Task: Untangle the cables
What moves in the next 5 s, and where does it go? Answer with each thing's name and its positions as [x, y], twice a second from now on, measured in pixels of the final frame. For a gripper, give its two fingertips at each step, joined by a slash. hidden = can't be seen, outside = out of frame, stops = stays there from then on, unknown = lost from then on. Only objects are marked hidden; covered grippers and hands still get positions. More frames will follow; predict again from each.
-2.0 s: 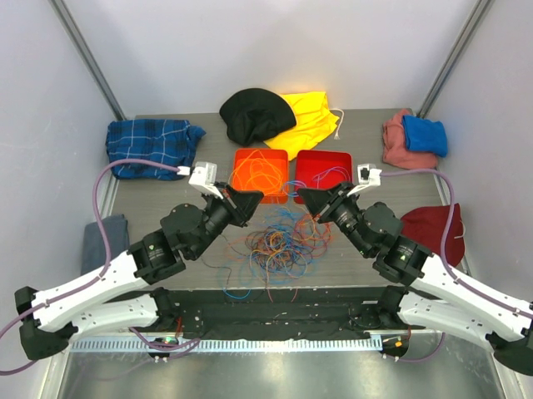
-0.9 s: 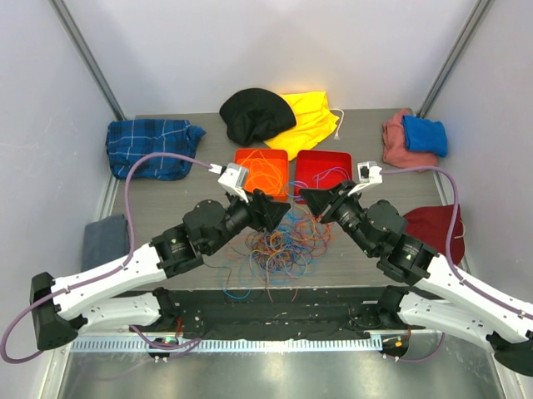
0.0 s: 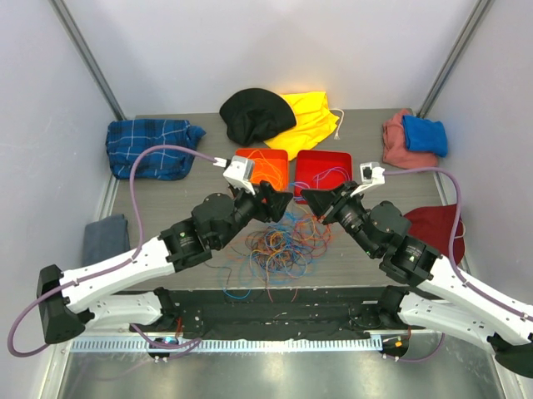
purple cable: [316, 181] [316, 181] [313, 180] [316, 180] [323, 178] [323, 164] [327, 160] [330, 165] [325, 181] stops
robot's left gripper: [272, 187]/[291, 192] [279, 184]/[299, 189] [269, 176]/[291, 179] [246, 175]/[271, 176] [213, 179]/[242, 177] [213, 195]/[240, 193] [206, 211]/[231, 210] [206, 214]/[231, 212] [208, 215]/[233, 213] [210, 216]/[236, 215] [222, 219]/[247, 218]
robot's right gripper: [304, 190]/[304, 190] [303, 191]/[303, 191] [306, 192]/[306, 192] [315, 192]/[315, 192] [325, 181]/[325, 181] [333, 136]/[333, 136] [343, 116]/[343, 116] [344, 118]/[344, 118] [328, 160]/[335, 162] [326, 152]/[343, 157] [292, 239]/[305, 237]

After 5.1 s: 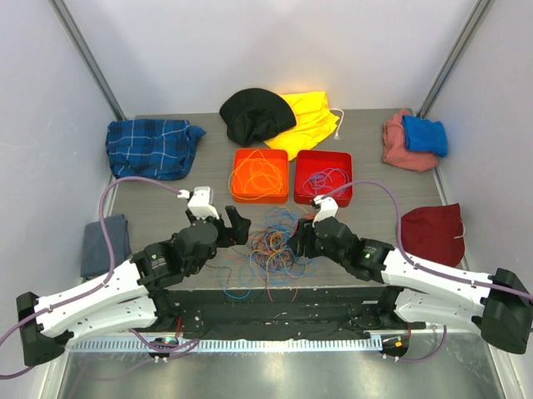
blue cable: [285, 240] [285, 240] [285, 240] [285, 240] [285, 240] [285, 240] [285, 240] [281, 221] [288, 193] stops
robot's left gripper: [223, 220]/[249, 219] [223, 221]/[247, 220] [221, 224]/[246, 223] [222, 225]/[247, 224] [221, 225]/[245, 223] [222, 226]/[246, 225] [220, 227]/[245, 226] [218, 227]/[243, 226] [225, 218]/[250, 217] [235, 199]/[259, 205] [264, 195]/[284, 210]
robot's right gripper: [289, 241]/[302, 239] [270, 243]/[281, 243] [284, 242]/[296, 241] [279, 240]/[291, 239] [281, 232]/[290, 231] [283, 236]/[293, 234] [276, 233]/[286, 231] [285, 217]/[285, 217] [313, 147]/[313, 147] [301, 177]/[301, 177] [302, 162]/[302, 162]

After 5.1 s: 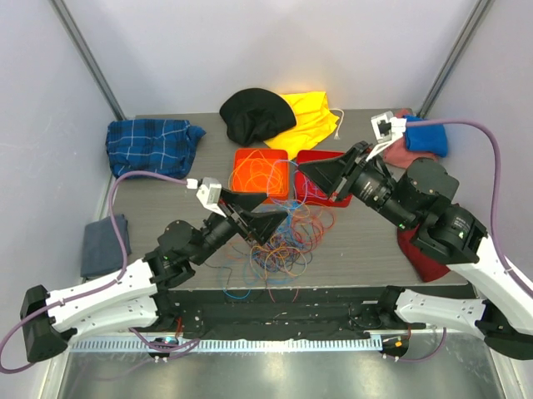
blue cable: [290, 197] [269, 198] [245, 190] [247, 192] [256, 197] [270, 201] [286, 199] [304, 184] [320, 155] [333, 96] [340, 88]
robot's left gripper: [267, 194]/[286, 211] [277, 191]/[277, 192] [236, 179]/[237, 179] [250, 183]/[250, 183] [256, 186]/[256, 186] [258, 187]/[259, 187] [226, 199]/[254, 204] [218, 219]/[246, 219] [219, 223]/[245, 221] [213, 224]/[240, 223] [221, 224]/[247, 224]
robot's right gripper: [301, 165]/[301, 165] [296, 183]/[301, 180] [289, 213]/[300, 209] [278, 203]/[290, 198] [269, 201]/[280, 194] [275, 198]/[275, 198] [302, 167]/[302, 167] [322, 155]/[322, 155] [338, 121]/[338, 121] [358, 80]/[358, 80] [366, 56]/[366, 56]

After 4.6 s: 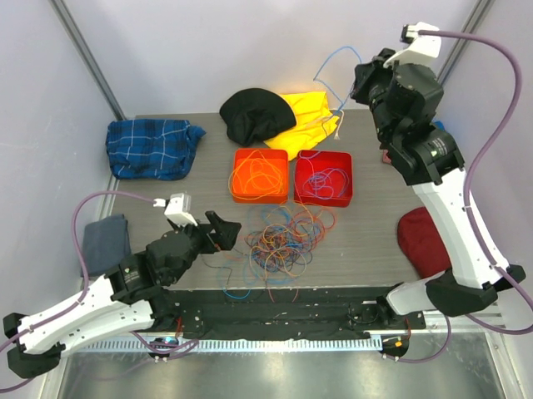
blue cable: [335, 87] [341, 88] [347, 128] [355, 138] [348, 137] [339, 137] [337, 154] [327, 175] [321, 181] hidden [323, 181]
robot's left gripper: [213, 225]/[240, 223] [232, 218]/[257, 220] [281, 204]/[305, 215] [304, 193]/[304, 193] [243, 209]/[243, 209] [216, 244]/[217, 244] [217, 248]/[218, 248] [217, 250]/[218, 250] [216, 250]/[221, 249] [214, 237]/[225, 235] [215, 236]/[227, 234]
robot's right gripper: [361, 67]/[361, 67] [362, 67]/[362, 67] [362, 95]/[362, 95] [370, 105]/[370, 105] [367, 108]/[367, 108] [358, 105]/[358, 105] [344, 119]/[344, 119] [346, 142]/[346, 142] [333, 162]/[348, 166] [285, 200]/[296, 198] [272, 221]/[283, 218]

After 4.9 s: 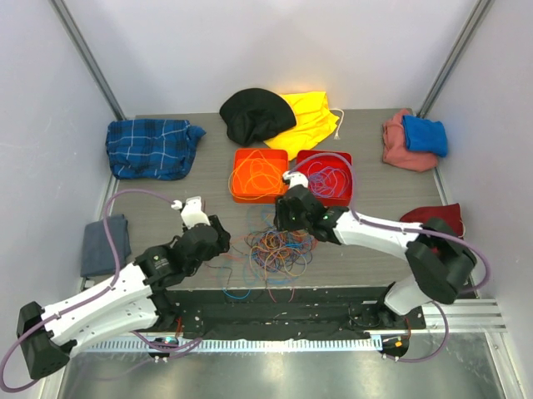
blue cable: [279, 223] [279, 223] [279, 220] [311, 165] [321, 173] [323, 179] [325, 179] [324, 178] stops
robot's left gripper: [215, 236]/[228, 234] [208, 241]/[221, 239] [206, 243]/[220, 240] [206, 232]/[230, 229] [227, 215]/[250, 214] [212, 228]/[232, 226] [204, 231]/[224, 228] [205, 232]/[226, 229] [208, 232]/[229, 229] stops
robot's right gripper: [275, 222]/[286, 219] [259, 219]/[269, 216] [268, 209]/[268, 209] [312, 120]/[312, 120] [324, 134]/[324, 134] [336, 141]/[336, 141] [328, 135]/[328, 135] [326, 129]/[326, 129] [337, 111]/[337, 111] [325, 147]/[327, 148] [318, 145]/[332, 147]

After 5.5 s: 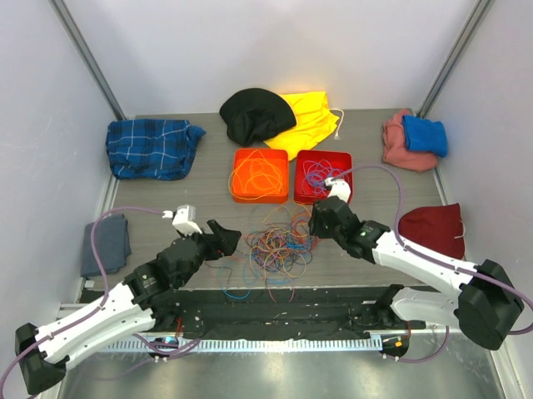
blue cable: [290, 242] [290, 242] [289, 239] [288, 235] [293, 180] [295, 177] [296, 178] [290, 185] [293, 188] [296, 181] [281, 190]
robot's left gripper: [219, 235]/[239, 232] [222, 236]/[242, 233] [222, 236]/[242, 233] [221, 236]/[241, 233] [219, 229]/[239, 228] [221, 219]/[241, 220] [265, 205]/[283, 215] [300, 202]/[315, 216] [309, 206]/[309, 207] [249, 217]/[249, 217] [226, 225]/[226, 225]
robot's right gripper: [311, 223]/[321, 223] [306, 233]/[315, 233] [305, 240]/[311, 240] [302, 220]/[302, 220] [309, 159]/[309, 159] [311, 156]/[311, 156] [297, 157]/[297, 157] [293, 163]/[293, 163] [302, 164]/[302, 164] [339, 150]/[339, 150] [331, 150]/[331, 150]

